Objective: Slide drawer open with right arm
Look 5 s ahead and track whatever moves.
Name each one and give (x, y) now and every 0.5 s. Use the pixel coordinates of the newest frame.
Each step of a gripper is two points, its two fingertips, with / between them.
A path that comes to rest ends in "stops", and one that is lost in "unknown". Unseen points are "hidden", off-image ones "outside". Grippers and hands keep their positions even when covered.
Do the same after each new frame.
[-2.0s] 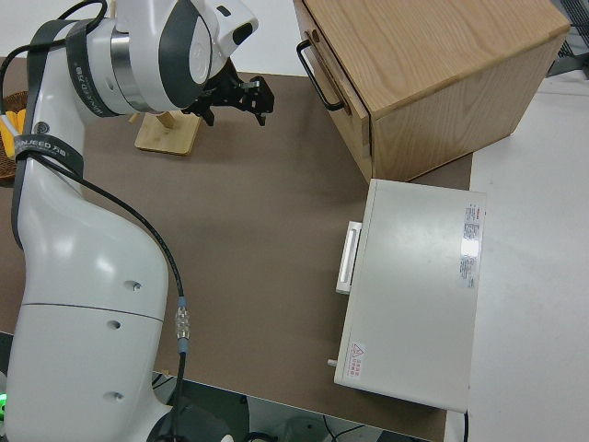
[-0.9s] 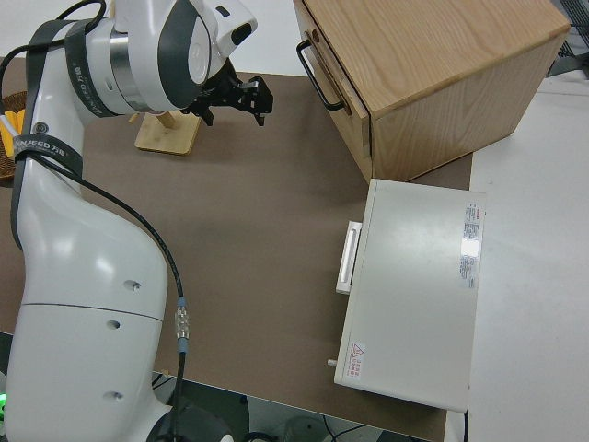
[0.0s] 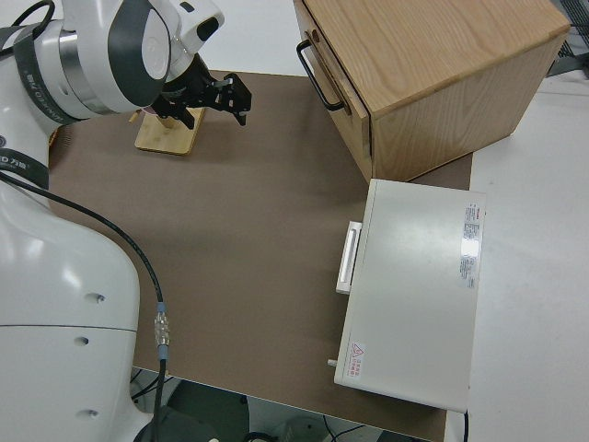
robot's right gripper: (243, 121)/(195, 125) (209, 124)/(170, 133) (204, 121)/(178, 139) (227, 107)/(211, 132) (244, 83)/(236, 114) (268, 58)/(268, 93) (292, 52)/(296, 89) (310, 51)/(314, 86) (316, 55)/(320, 85) (322, 68)/(323, 75) (320, 69)/(321, 75)

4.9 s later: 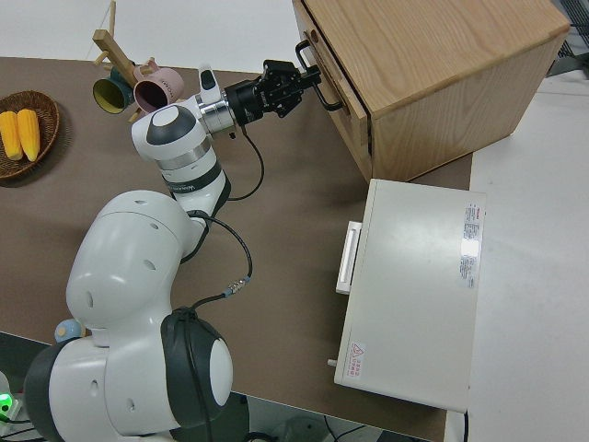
wooden drawer with black handle: (388, 61) (368, 70) (347, 80) (324, 90) (297, 103) (288, 107) (279, 111) stops
small green carton: hidden hidden hidden (298, 114) (270, 128) (261, 132) (252, 136) stops
robot's right gripper: (321, 68)/(322, 75) (308, 74)/(309, 80) (282, 86)/(283, 93) (249, 103)/(251, 109) (217, 118)/(219, 124) (201, 126)/(203, 132) (198, 128)/(201, 134) (190, 121)/(200, 141) (180, 119)/(195, 147) (166, 130)/(169, 154) (159, 137)/(142, 152)

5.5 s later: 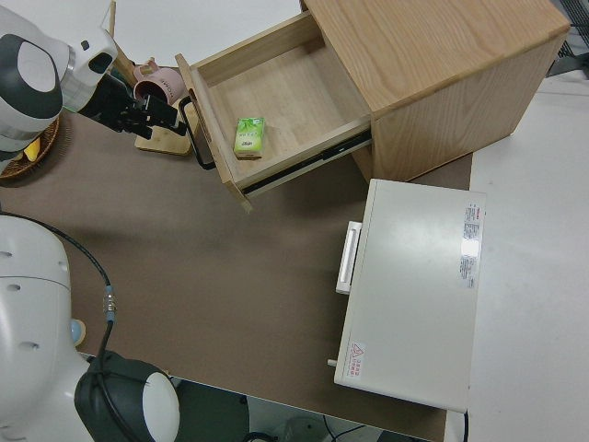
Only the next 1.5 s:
robot's right gripper: (186, 132)/(153, 135) (227, 122)/(183, 123) (264, 116)/(215, 120) (288, 120)/(239, 122)

